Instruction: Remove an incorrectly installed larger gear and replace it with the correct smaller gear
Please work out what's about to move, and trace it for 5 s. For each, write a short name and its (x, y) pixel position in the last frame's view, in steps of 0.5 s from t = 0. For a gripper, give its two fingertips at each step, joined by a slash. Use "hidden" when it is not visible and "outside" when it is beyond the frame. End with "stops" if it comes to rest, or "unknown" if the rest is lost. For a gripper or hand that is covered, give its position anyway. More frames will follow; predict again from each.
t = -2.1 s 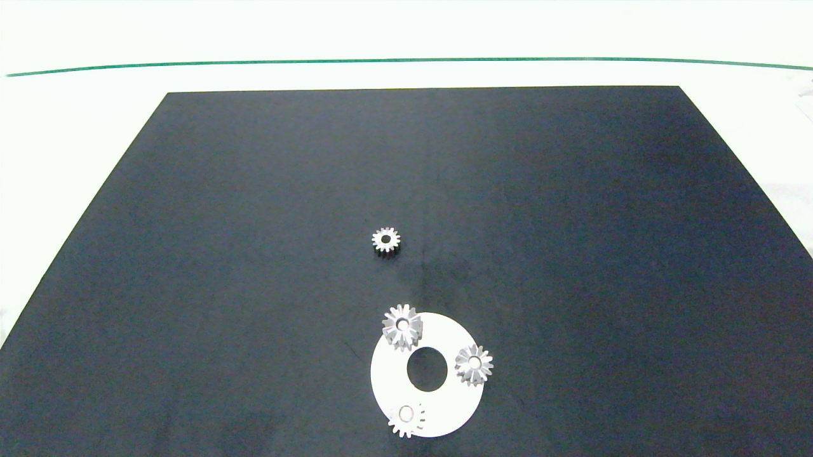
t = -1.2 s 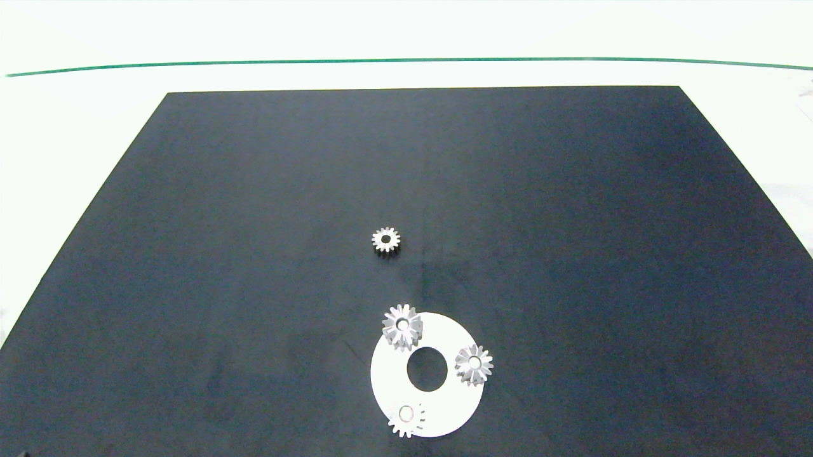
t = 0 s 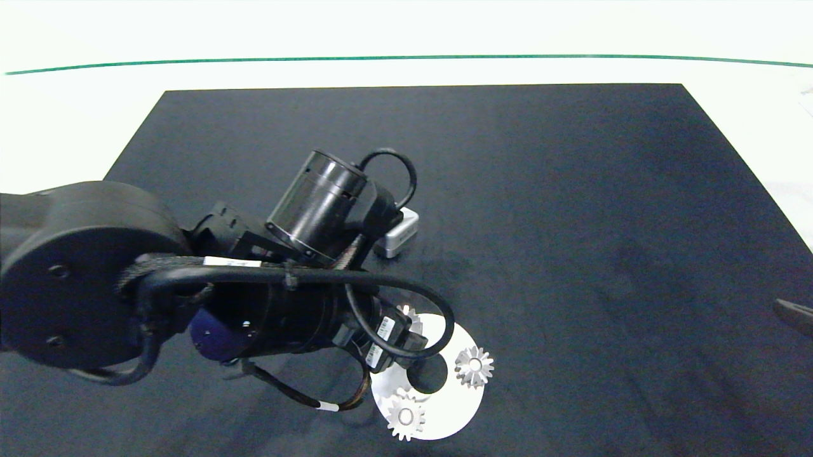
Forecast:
robot's left gripper: (353, 288)/(418, 335) (366, 296)/(428, 342) (378, 303)/(432, 345) (384, 306)/(430, 339) (387, 309)/(424, 335) (390, 312)/(417, 331) (377, 299)/(396, 312) (338, 290)/(358, 302) (311, 274)/(383, 316) (343, 272)/(414, 314) (377, 287)/(446, 330)
robot's right gripper: (783, 301)/outside (779, 303)/outside (776, 303)/outside (771, 305)/outside (767, 308)/outside (761, 308)/outside (758, 308)/outside (755, 312)/outside stops

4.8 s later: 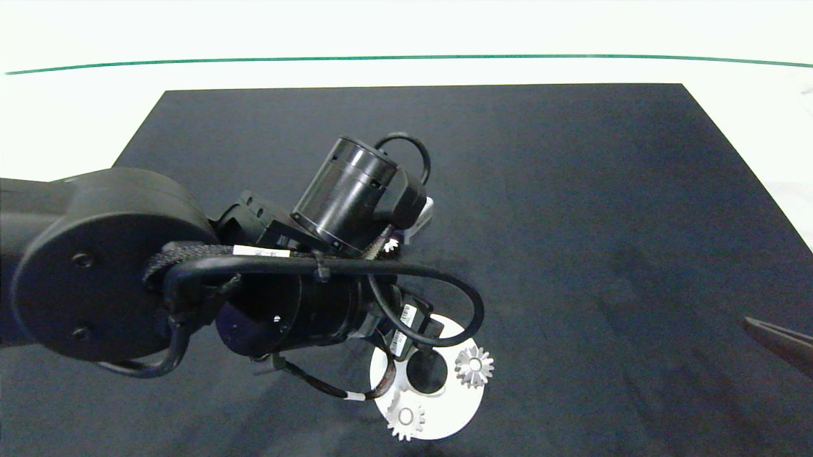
robot's left gripper: (367, 281)/(436, 323) (392, 296)/(460, 340) (390, 303)/(455, 346) (375, 297)/(436, 334) (372, 307)/(422, 339) (378, 310)/(419, 336) (385, 313)/(416, 333) (388, 315)/(409, 329) (382, 299)/(404, 311) (376, 300)/(398, 312) (351, 286)/(421, 326)

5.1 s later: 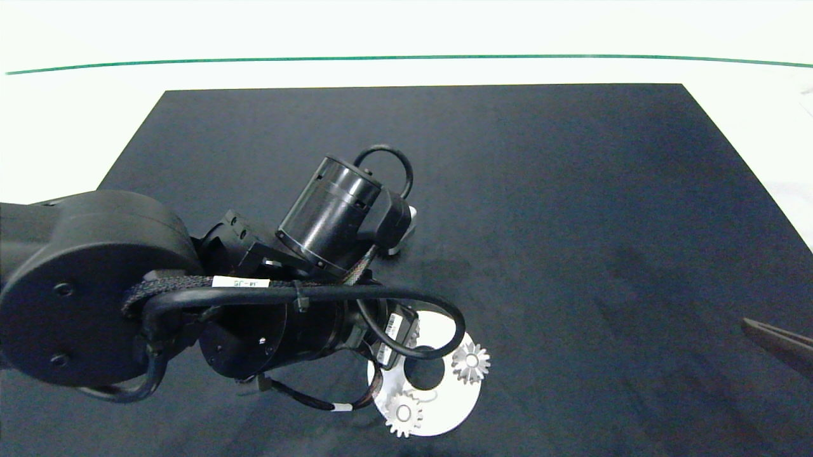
robot's left gripper: (351, 287)/(420, 327) (342, 295)/(407, 346) (369, 290)/(433, 341) (375, 296)/(436, 345) (378, 302)/(430, 344) (383, 302)/(426, 336) (385, 306)/(419, 333) (390, 311)/(414, 330) (394, 313)/(410, 325) (391, 305)/(408, 317) (341, 285)/(359, 297)

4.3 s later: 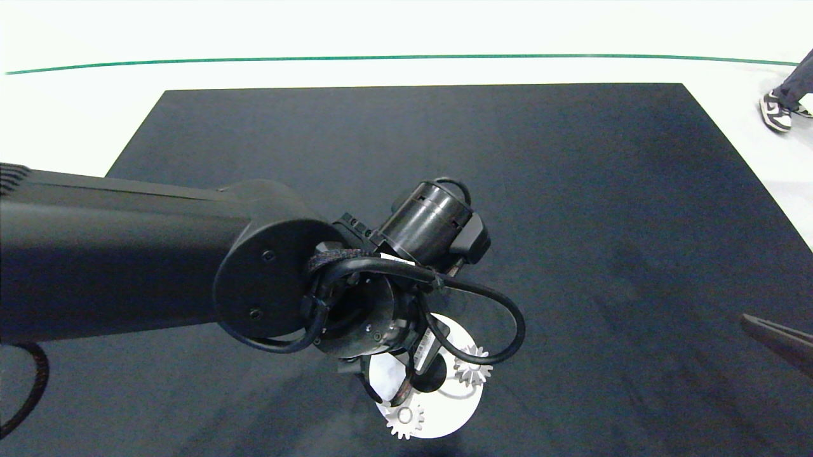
robot's left gripper: (394, 310)/(410, 322) (367, 293)/(385, 305) (276, 296)/(295, 305) (227, 309)/(247, 317) (204, 310)/(224, 317) (204, 306)/(278, 333) (192, 285)/(272, 306) (132, 257)/(226, 277) (102, 271)/(197, 305) outside/(85, 295) outside/(61, 204)
robot's right gripper: (749, 315)/outside (750, 313)/outside (750, 313)/outside (753, 313)/outside (757, 322)/outside (767, 321)/outside (739, 281)/outside (639, 202)/(699, 158) (533, 214)/(580, 160) (463, 204)/(509, 156) (423, 266)/(464, 220)

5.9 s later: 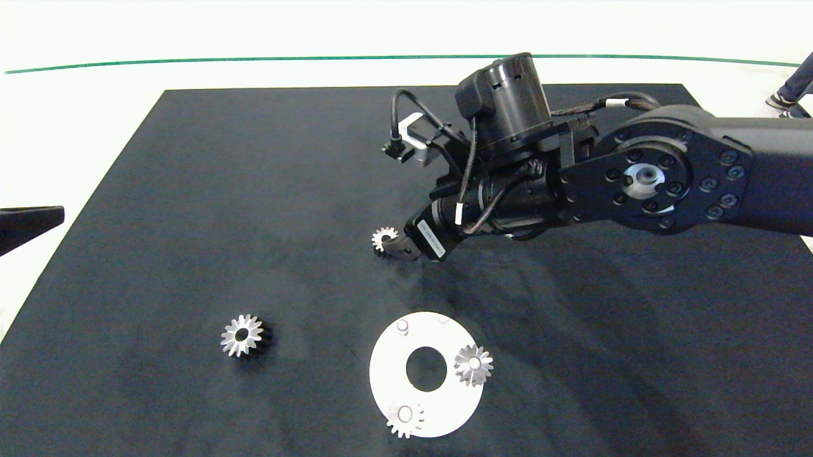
robot's right gripper: (386, 241)/(433, 195) (384, 252)/(430, 206) (373, 262)/(417, 218) (373, 271)/(416, 227) (358, 244)/(405, 204) (358, 255)/(403, 213) (363, 253)/(403, 217) (367, 251)/(400, 222) (372, 247)/(399, 225) (376, 247)/(395, 230) (380, 245)/(392, 235)

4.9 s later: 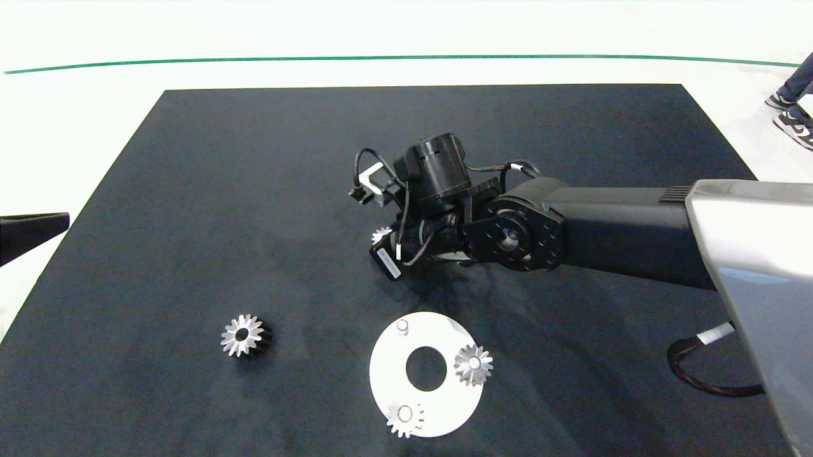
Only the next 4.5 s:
small silver gear: (386, 241) (387, 251) (389, 260) (393, 276) (398, 293) (400, 306) (404, 316) (401, 317) (396, 318) (394, 321)
robot's left gripper: outside/(56, 214) outside/(55, 214) outside/(32, 211) outside/(20, 216) outside/(22, 218) outside/(24, 220) outside/(25, 221) outside/(25, 221) outside/(31, 225) outside/(31, 224)
robot's right gripper: (379, 245)/(392, 234) (381, 248)/(391, 240) (383, 263)/(393, 254) (381, 277)/(392, 265) (388, 296)/(399, 283) (395, 317)/(406, 303) (395, 324)/(405, 309) (395, 326)/(406, 312) (368, 347)/(411, 290) (370, 357)/(416, 294)

